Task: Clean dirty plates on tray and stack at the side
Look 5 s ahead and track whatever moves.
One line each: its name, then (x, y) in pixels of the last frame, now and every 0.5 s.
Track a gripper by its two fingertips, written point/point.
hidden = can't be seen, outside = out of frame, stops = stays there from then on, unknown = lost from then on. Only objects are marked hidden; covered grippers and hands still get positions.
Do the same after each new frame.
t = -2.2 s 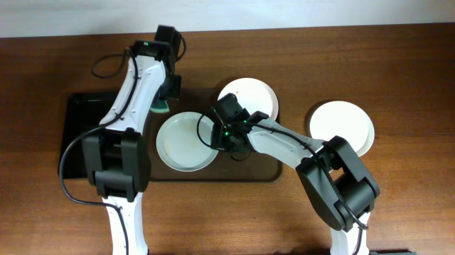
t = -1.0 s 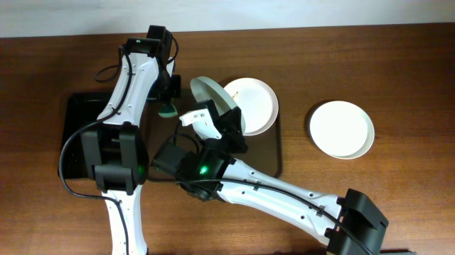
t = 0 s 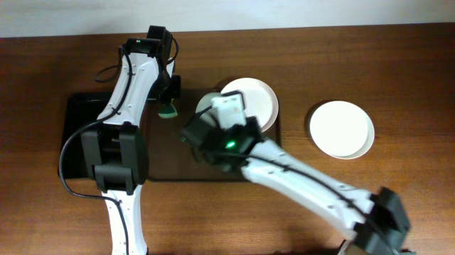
pale green plate: (221, 118) (289, 101) (309, 111) (329, 122) (341, 129) stops
pinkish white plate: (247, 106) (247, 106) (247, 106) (247, 106) (247, 106) (237, 117) (218, 137) (214, 140) (208, 133) (207, 128) (208, 123)
green sponge: (168, 109) (168, 109) (167, 109) (166, 109) (166, 109) (166, 109) (166, 109) (168, 110) (172, 109) (179, 108) (186, 108)
robot's left gripper: (168, 102)/(168, 102) (168, 103)/(168, 103) (166, 103)/(166, 103) (166, 103)/(166, 103) (166, 103)/(166, 103) (166, 102)/(166, 102) (166, 102)/(166, 102) (168, 103)/(168, 103) (176, 106)/(176, 106) (192, 119)/(192, 119) (196, 135)/(196, 135)
robot's right gripper: (249, 122)/(249, 122) (324, 107)/(324, 107) (370, 142)/(370, 142) (352, 136)/(376, 156) (294, 101)/(309, 109) (269, 131)/(271, 132) (241, 145)/(251, 147) (239, 132)/(244, 132) (236, 132)/(236, 132) stops

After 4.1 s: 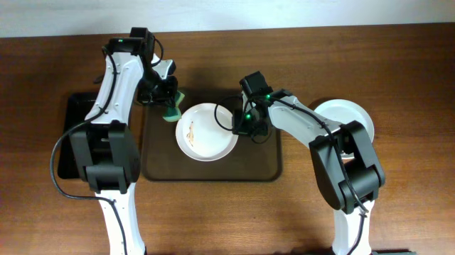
pinkish white plate: (207, 132) (207, 127) (208, 122) (208, 118) (208, 132) (209, 120) (208, 133) (207, 130) (207, 132) (204, 137) (205, 132)
green sponge: (173, 108) (180, 108) (187, 108) (194, 108) (191, 131) (198, 108) (191, 130) (191, 112) (190, 116) (183, 129) (170, 114)
robot's left gripper: (174, 106)/(174, 106) (193, 124)/(193, 124) (196, 133)/(196, 133) (193, 106)/(193, 106) (194, 130)/(194, 130) (199, 106)/(199, 106) (194, 129)/(194, 129) (199, 114)/(199, 114) (196, 112)/(196, 112) (184, 132)/(184, 132) (170, 108)/(170, 108)

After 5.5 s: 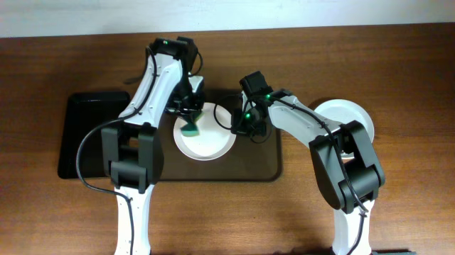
pinkish white plate: (205, 131) (203, 130) (201, 130) (197, 125) (203, 127) (206, 124) (213, 130) (212, 130) (211, 130) (210, 130) (209, 126)
green sponge: (191, 125) (186, 127) (181, 129) (173, 115) (171, 113) (169, 94) (166, 91) (190, 114) (202, 129) (204, 134) (200, 125)
robot's left gripper: (193, 122)/(193, 122) (202, 135)/(202, 135) (178, 125)/(178, 125) (166, 109)/(166, 109) (174, 108)/(174, 108) (172, 86)/(172, 86) (168, 83)/(168, 83) (197, 115)/(197, 115) (201, 124)/(201, 124) (212, 132)/(212, 132) (209, 123)/(209, 123)
robot's right gripper: (234, 132)/(234, 132) (234, 132)/(234, 132) (232, 132)/(232, 132) (229, 130)/(229, 130) (233, 130)/(233, 130) (236, 131)/(236, 131) (235, 133)/(250, 133) (237, 132)/(247, 132) (241, 130)/(241, 130) stops

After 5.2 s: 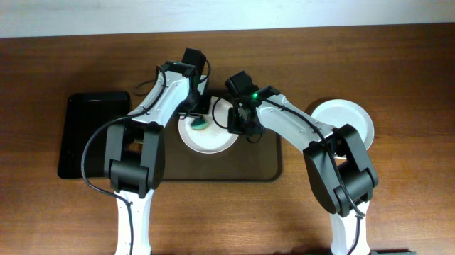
pinkish white plate: (209, 125) (204, 120) (208, 130) (215, 127) (246, 106) (240, 95) (243, 95) (250, 103) (287, 102) (330, 105) (338, 118)
green sponge: (199, 121) (183, 111) (170, 96) (161, 96) (166, 96) (166, 96) (163, 96) (160, 97) (146, 105) (108, 116) (108, 133)
robot's left gripper: (198, 116)/(198, 116) (181, 107)/(181, 107) (168, 87)/(168, 87) (160, 88)/(160, 88) (166, 88)/(166, 88) (165, 88)/(165, 88) (163, 88)/(163, 88) (161, 88)/(161, 88) (146, 98)/(146, 98) (103, 109)/(103, 109) (103, 129)/(103, 129)
robot's right gripper: (240, 129)/(240, 129) (236, 128)/(236, 128) (233, 130)/(244, 131) (240, 133)/(240, 133) (275, 102)/(275, 102) (260, 94)/(261, 94) (260, 96)/(260, 96) (269, 112)/(269, 112) (322, 106)/(322, 106) (362, 114)/(362, 114) (369, 136)/(370, 137)

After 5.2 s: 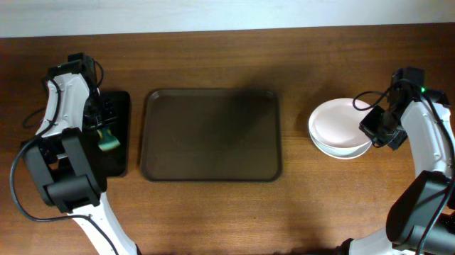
robot's left gripper: (101, 134)/(109, 131) (85, 122)/(117, 109) (79, 90)/(115, 77) (67, 81)/(106, 66) (67, 81)/(106, 66) (67, 81)/(106, 66) (67, 81)/(107, 67) (67, 81)/(107, 67) (67, 81)/(107, 67) (51, 62)/(94, 50) (59, 121)/(105, 110)
robot's right gripper: (372, 138)/(372, 138) (366, 144)/(367, 144) (351, 138)/(372, 153) (388, 119)/(434, 135) (365, 149)/(411, 155) (356, 116)/(404, 110) (330, 147)/(370, 145) (325, 154)/(362, 152) stops

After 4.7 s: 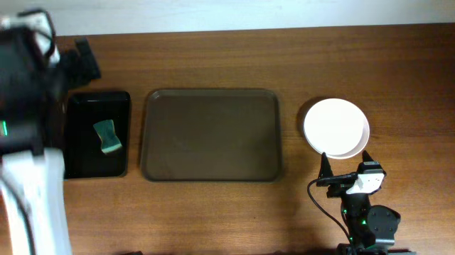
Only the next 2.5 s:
robot's left gripper: (37, 62)/(85, 49) (78, 147)/(122, 138) (93, 164)/(134, 157) (100, 165)/(140, 161) stops

